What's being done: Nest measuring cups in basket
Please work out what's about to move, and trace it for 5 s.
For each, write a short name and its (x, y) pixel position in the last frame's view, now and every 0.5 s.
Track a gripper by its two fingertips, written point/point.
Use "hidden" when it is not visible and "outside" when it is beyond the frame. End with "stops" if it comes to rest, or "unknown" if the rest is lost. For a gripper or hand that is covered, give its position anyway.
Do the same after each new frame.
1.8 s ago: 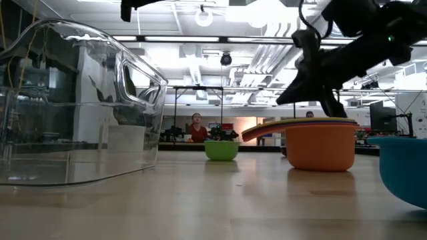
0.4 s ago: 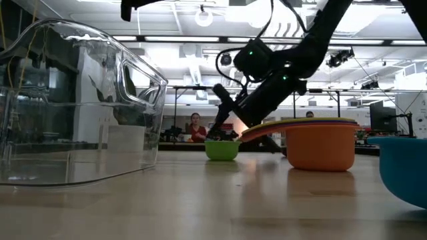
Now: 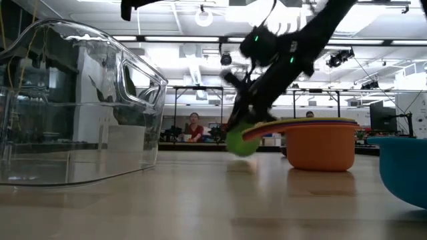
green measuring cup: (243, 139) (315, 61) (306, 75) (315, 90) (314, 95) (317, 101) (334, 94) (352, 88) (351, 101) (350, 114) (349, 123)
orange measuring cup: (316, 146) (316, 146) (316, 146) (316, 146) (316, 146) (328, 147) (335, 147) (341, 147) (345, 147) (350, 147) (352, 147)
purple measuring cup: (314, 135) (314, 135) (314, 135) (314, 135) (314, 135) (325, 135) (331, 135) (338, 135) (342, 135) (346, 135) (349, 135)
yellow measuring cup: (313, 131) (313, 131) (313, 131) (313, 131) (313, 131) (324, 131) (331, 130) (337, 130) (341, 130) (346, 130) (348, 130)
robot's right gripper: (225, 131)/(226, 132) (284, 46)/(284, 46) (279, 56)/(279, 56) (293, 69)/(293, 69) (293, 76)/(293, 76) (298, 86)/(298, 86) (302, 69)/(302, 69) (321, 68)/(321, 68) (319, 83)/(319, 83) (317, 87)/(311, 105) (305, 98)/(299, 118)

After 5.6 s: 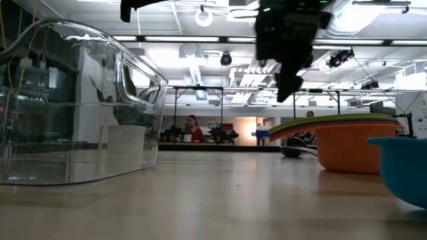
teal measuring cup: (410, 171) (410, 171) (410, 171) (410, 171) (410, 171) (410, 171) (410, 171) (409, 170) (404, 165) (398, 161) (393, 101)
robot's right gripper: (281, 87)/(280, 101) (288, 64)/(293, 83) (284, 59)/(288, 78) (283, 57)/(287, 76) (279, 43)/(281, 63) (273, 2)/(271, 24) outside outside outside outside outside

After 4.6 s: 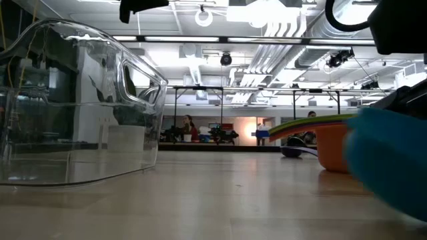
teal measuring cup: (397, 160) (382, 78) (317, 21) (263, 31) (246, 26) (231, 27) (193, 35) (193, 8) (213, 13) stops
robot's left gripper: (169, 2)/outside (169, 2)/outside outside (214, 29)/(223, 17) (216, 42)/(226, 34) (218, 40)/(219, 40) (179, 37)/(179, 37) (194, 27)/(194, 27) (211, 30)/(211, 30) stops
robot's right gripper: outside outside (376, 28)/(376, 28) (276, 48)/(276, 48) (260, 38)/(260, 38) (262, 38)/(262, 39) (312, 45)/(314, 59) (257, 8)/(260, 30) (218, 5)/(226, 23) outside/(221, 11) (218, 3)/(218, 4)

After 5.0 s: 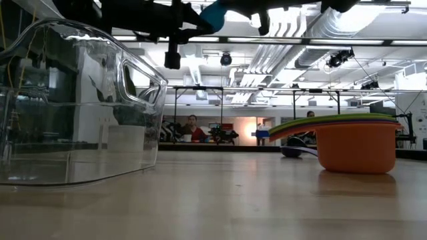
teal measuring cup: (213, 15) (261, 22) (308, 29) (355, 36) (351, 79) (354, 98) (350, 108) (347, 122) stops
robot's left gripper: (213, 31)/(213, 28) (217, 38)/(219, 23) (199, 1)/outside outside outside outside outside (186, 1)/outside (186, 2)/outside (184, 5)/outside (184, 6)/outside
robot's right gripper: (218, 3)/(218, 4) (260, 16)/(260, 16) (290, 7)/(290, 7) (337, 18)/(337, 18) (337, 56)/(337, 56) (343, 79)/(342, 80) (343, 79)/(328, 98) (308, 73)/(294, 90) (301, 70)/(299, 81) (262, 99)/(262, 99) (274, 114)/(274, 114)

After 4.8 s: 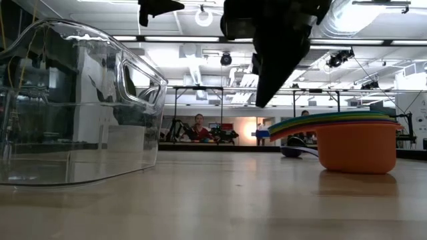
dark blue measuring cup: (295, 148) (295, 148) (295, 148) (295, 148) (295, 148) (294, 145) (294, 142) (266, 95) (239, 47) (209, 24) (177, 16)
robot's left gripper: (184, 6)/outside (184, 6)/outside (184, 6)/outside (184, 6)/outside (184, 7)/outside (184, 7)/outside (185, 5)/outside (198, 16)/(201, 2) (208, 47)/(213, 37) (209, 45)/(209, 44) (170, 29)/(170, 28)
robot's right gripper: (259, 106)/(259, 106) (286, 129)/(286, 129) (280, 102)/(280, 102) (317, 94)/(317, 94) (307, 120)/(320, 131) (295, 143)/(311, 156) (294, 135)/(295, 136) (264, 38)/(264, 38) (233, 26)/(233, 26) (232, 14)/(233, 19) (260, 42)/(265, 58)

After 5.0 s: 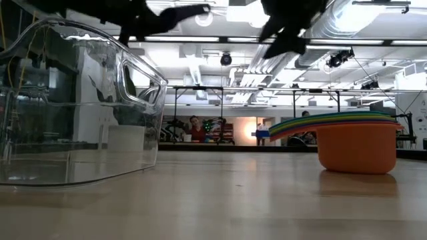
dark blue measuring cup: (177, 16) (179, 31) (185, 28) (201, 29) hidden hidden (345, 66) (342, 88) (337, 102) stops
robot's left gripper: (170, 29)/(170, 28) (173, 47)/(173, 45) (182, 43)/(182, 42) (186, 41)/(188, 31) (181, 33)/(184, 14) (182, 30)/(185, 10) stops
robot's right gripper: (260, 42)/(265, 58) (199, 19)/(204, 39) (192, 7)/(196, 19) (207, 11)/(208, 11) (301, 9)/(301, 9) outside (317, 44)/(317, 44) (315, 78)/(315, 78) (316, 73)/(312, 81) (302, 63)/(296, 87) (262, 75)/(258, 96)

